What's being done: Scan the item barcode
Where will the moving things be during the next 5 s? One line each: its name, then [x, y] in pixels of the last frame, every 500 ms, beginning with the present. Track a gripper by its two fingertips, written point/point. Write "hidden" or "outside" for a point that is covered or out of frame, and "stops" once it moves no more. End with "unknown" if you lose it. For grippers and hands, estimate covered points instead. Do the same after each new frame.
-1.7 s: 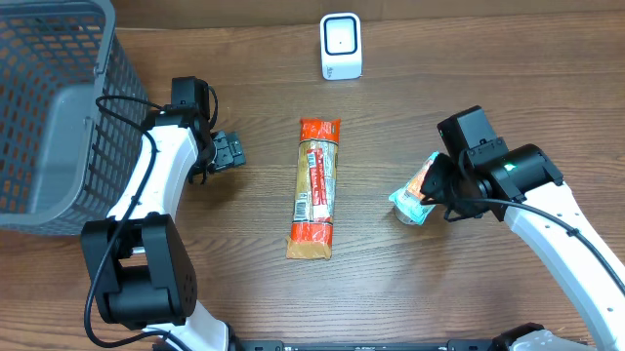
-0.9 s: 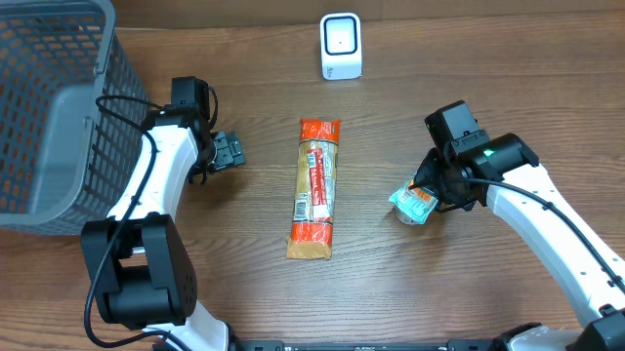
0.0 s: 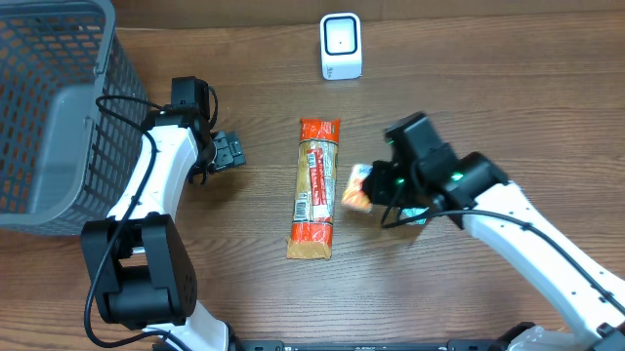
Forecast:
small orange packet: [358, 187] [356, 202] [355, 211] [355, 211] [355, 211] [355, 211] [355, 211] [355, 211] [353, 211] [349, 212] [348, 213]
teal wipes pack: [421, 189] hidden hidden [421, 189] [421, 189] [422, 189] [420, 190] [419, 190] [408, 192] [384, 198] [372, 194]
right gripper: [364, 181]/[374, 197] [383, 189]/[396, 204] [405, 192]/[422, 206] [423, 191]/[441, 203] [423, 191]/[440, 202] [424, 191]/[438, 201] [425, 192]/[436, 200] [424, 192]/[433, 199] [417, 191]/[426, 199] [405, 190]/[413, 198] [397, 191]/[411, 202]

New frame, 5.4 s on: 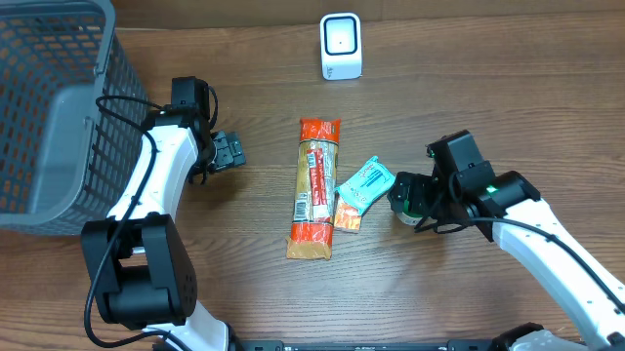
jar with green lid: [412, 205] [416, 206] [431, 209] [434, 210] [435, 211] [437, 215] [437, 215] [436, 214] [436, 214] [436, 214] hidden
right gripper: [393, 193]/[415, 208] [402, 201]/[433, 209] [414, 206]/[449, 210] [413, 202]/[450, 207] [417, 205]/[452, 208] [420, 209]/[454, 212] [419, 211]/[454, 213] [418, 213]/[453, 214] [419, 214]/[453, 216] [420, 215]/[453, 217] [420, 219]/[453, 221]

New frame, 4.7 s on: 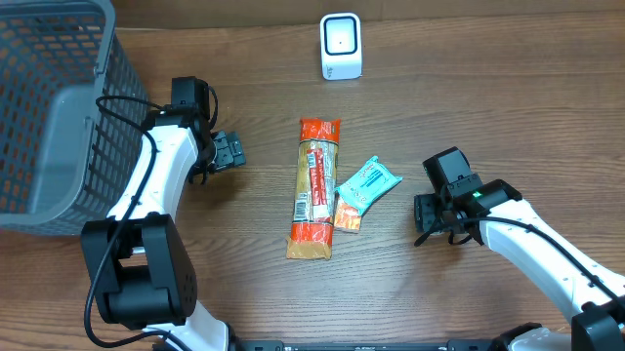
jar with green lid: [436, 214] hidden hidden [432, 168] [409, 155] [354, 123] [326, 86] [325, 38] [320, 23] [327, 10] [338, 17]
right gripper: [420, 215]/[453, 217] [421, 222]/[454, 224] [419, 215]/[452, 218] [414, 188]/[447, 191] [391, 161]/[424, 164] [340, 131]/[371, 132] [312, 96]/[342, 97] [311, 50]/[341, 49] [307, 35]/[336, 32] [314, 20]/[342, 19] [325, 29]/[352, 27]

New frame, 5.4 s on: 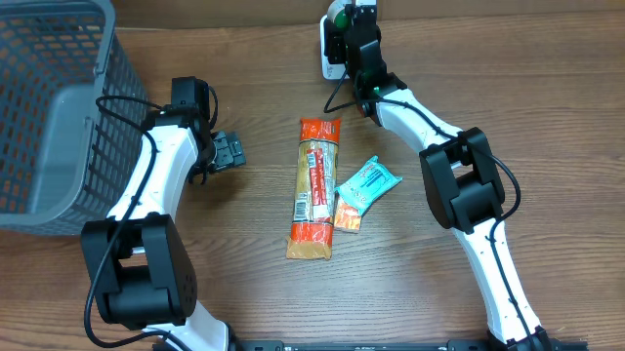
jar with green lid: [340, 16] [339, 12] [338, 10] hidden [510, 157] [515, 160] stops
right gripper: [327, 27]/[355, 25] [327, 24]/[354, 22] [358, 42]/[387, 42] [438, 104]/[472, 109] [488, 153]/[529, 163] [493, 144]/[544, 164] [470, 135]/[524, 159] [395, 168]/[435, 181] [340, 198]/[375, 206] [338, 199]/[371, 204] [340, 200]/[371, 203]

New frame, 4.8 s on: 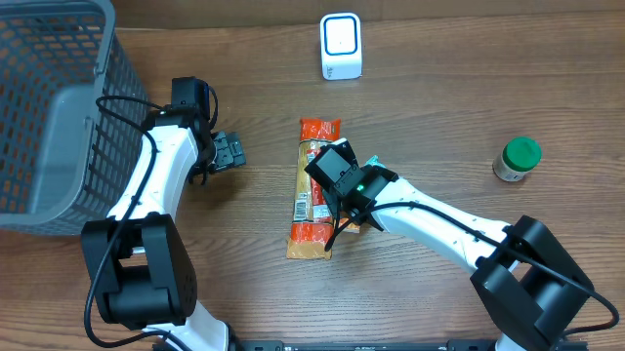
teal wipes pack: [368, 185] [374, 183] [383, 179] [400, 173] [400, 174] [400, 174] [399, 174] [399, 175] [398, 177] stops
right gripper: [337, 199]/[369, 203] [344, 201]/[373, 202] [356, 203]/[382, 204] [378, 204]/[403, 210] [390, 192]/[410, 200] [404, 167]/[411, 181] [408, 163]/[414, 177] [407, 166]/[413, 178] [406, 169]/[412, 180] stops

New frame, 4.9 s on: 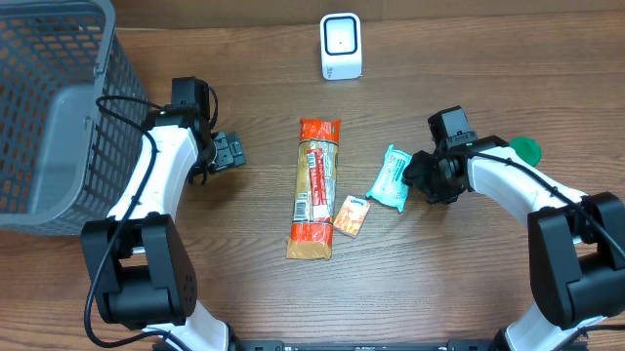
teal wipes pack: [393, 179] [402, 183] [404, 196] [403, 194] [406, 201] [414, 217] [414, 217] [414, 217] [414, 218] [411, 221] [437, 201]
right gripper: [404, 173]/[409, 182] [411, 175]/[415, 184] [417, 191]/[419, 196] [418, 192]/[419, 196] [420, 189]/[421, 193] [426, 189]/[429, 193] [437, 198]/[439, 205] [424, 195]/[419, 212] [426, 207]/[426, 217] [424, 212]/[424, 221] [437, 191]/[437, 203]

